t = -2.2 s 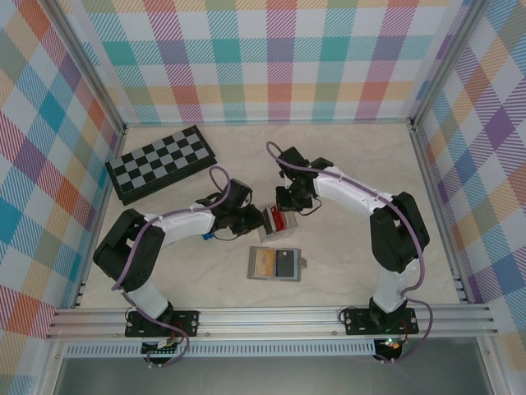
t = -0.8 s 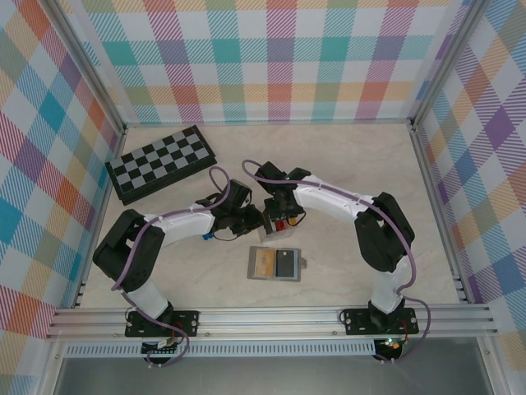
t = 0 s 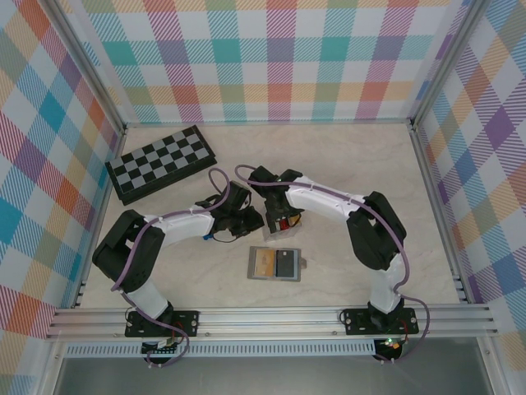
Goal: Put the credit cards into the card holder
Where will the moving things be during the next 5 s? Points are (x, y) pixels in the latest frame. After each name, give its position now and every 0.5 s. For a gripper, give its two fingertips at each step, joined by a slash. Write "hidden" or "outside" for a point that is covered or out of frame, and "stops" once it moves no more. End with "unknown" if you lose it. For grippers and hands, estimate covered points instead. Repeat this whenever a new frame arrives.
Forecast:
clear plastic card box: (281, 221) (282, 220) (282, 220) (283, 220) (285, 219) (285, 219) (288, 219) (294, 218) (299, 218) (304, 218) (307, 217)
black credit card: (271, 221) (272, 221) (273, 221) (274, 221) (276, 221) (276, 221) (279, 221) (285, 221) (290, 221) (295, 220) (298, 220)
robot's left gripper: (258, 226)/(261, 225) (256, 225)/(260, 223) (236, 222)/(241, 219) (224, 223)/(230, 218) (224, 223)/(230, 218) (224, 224)/(230, 219) (224, 225)/(231, 220) stops
robot's right gripper: (284, 213)/(290, 210) (283, 212)/(289, 210) (266, 213)/(276, 209) (273, 217)/(282, 212) (279, 212)/(283, 210) (272, 215)/(282, 211) (275, 217)/(284, 213) (285, 217)/(293, 213) (290, 217)/(296, 214) (295, 215)/(299, 213) (298, 213)/(302, 211)

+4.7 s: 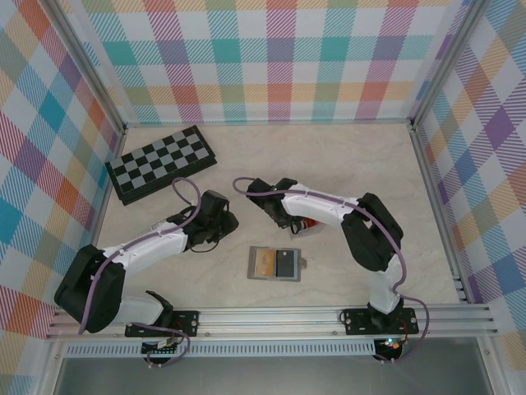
clear plastic card box: (306, 217) (308, 217) (311, 217) (315, 216) (318, 216) (318, 216) (319, 216) (318, 216) (315, 216) (310, 217) (307, 217)
black credit card: (297, 220) (299, 220) (302, 219) (306, 219) (309, 218) (310, 217) (310, 216) (309, 217) (306, 217) (300, 218) (296, 218)
robot's left gripper: (225, 228)/(232, 222) (225, 228)/(233, 223) (226, 229)/(233, 224) (226, 229)/(234, 224) (227, 228)/(234, 223) (237, 225)/(245, 220) (250, 220)/(259, 215) stops
robot's right gripper: (296, 214)/(300, 213) (299, 213)/(304, 210) (298, 214)/(306, 210) (307, 212)/(312, 209) (312, 209)/(314, 209) (308, 207)/(319, 205) (304, 211)/(315, 210) (304, 213)/(316, 211) (302, 217)/(311, 216) (292, 216)/(301, 214) (287, 219)/(298, 217)

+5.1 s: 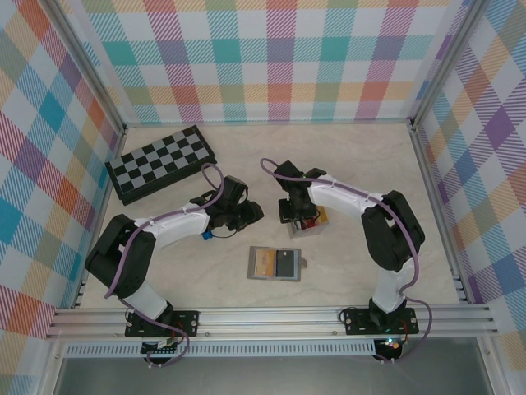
black credit card: (296, 218) (292, 219) (290, 219) (289, 218) (289, 212) (286, 210) (289, 223) (294, 239) (299, 256) (299, 260) (294, 258)
robot's left gripper: (252, 221)/(261, 216) (252, 222)/(260, 217) (252, 222)/(260, 217) (252, 222)/(260, 217) (250, 223)/(259, 218) (248, 221)/(257, 216) (247, 223)/(257, 218) (241, 243)/(252, 237) (242, 253)/(254, 249) (244, 258)/(253, 254) (245, 257)/(252, 255)
robot's right gripper: (286, 219)/(297, 218) (283, 217)/(293, 216) (286, 216)/(291, 215) (288, 214)/(290, 214) (297, 204)/(297, 204) (286, 207)/(287, 207) (293, 209)/(294, 209) (298, 241)/(299, 241) (302, 258)/(303, 258) (301, 260)/(301, 260) (291, 254)/(292, 254)

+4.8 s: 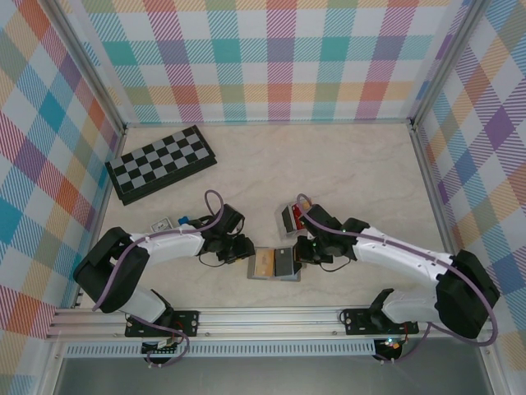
black credit card: (297, 258) (291, 257) (285, 256) (280, 258) (279, 259) (276, 260) (270, 261) (267, 262) (265, 263) stops
robot's right gripper: (298, 257)/(299, 258) (275, 251)/(276, 251) (289, 257)/(290, 257) (283, 259)/(284, 260) (281, 260)/(282, 260) (280, 262)/(281, 263) (277, 265)/(278, 265) (269, 264)/(273, 266) (272, 266)/(276, 268) (266, 267)/(270, 269) (277, 252)/(287, 253)

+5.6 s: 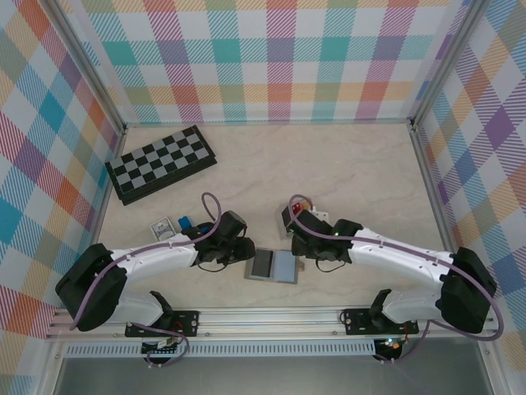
grey card holder wallet: (272, 266) (272, 266) (272, 266) (275, 266) (278, 265) (281, 265) (282, 265) stops
robot's left gripper: (240, 255)/(251, 252) (239, 252)/(252, 248) (243, 256)/(258, 251) (247, 260)/(258, 256) (255, 252)/(262, 249) (275, 254)/(283, 251) (278, 255)/(287, 252) (278, 255)/(287, 253) (286, 257)/(297, 253) (271, 245)/(286, 242) (265, 263)/(280, 261)
robot's right gripper: (299, 245)/(316, 246) (302, 245)/(322, 247) (290, 263)/(309, 264) (298, 267)/(304, 268) (299, 267)/(303, 267) (298, 263)/(305, 264) (305, 263)/(310, 264) (306, 263)/(306, 263) (304, 262)/(304, 262) stops

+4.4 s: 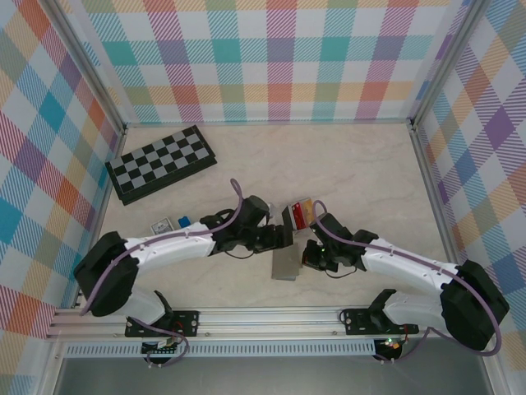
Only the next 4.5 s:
robot's left gripper: (276, 246)/(292, 242) (265, 262)/(281, 260) (266, 263)/(277, 263) (269, 262)/(279, 262) (270, 263)/(279, 262) (270, 263)/(279, 262) (253, 247)/(270, 247) (146, 222)/(176, 210) (153, 209)/(181, 202) (162, 198)/(190, 194)
robot's right gripper: (304, 261)/(304, 261) (302, 259)/(302, 259) (298, 258)/(298, 258) (292, 260)/(292, 260) (289, 260)/(289, 260) (288, 261)/(288, 261) (298, 233)/(318, 236) (361, 211)/(392, 216) (345, 197)/(373, 197) (347, 191)/(375, 190)

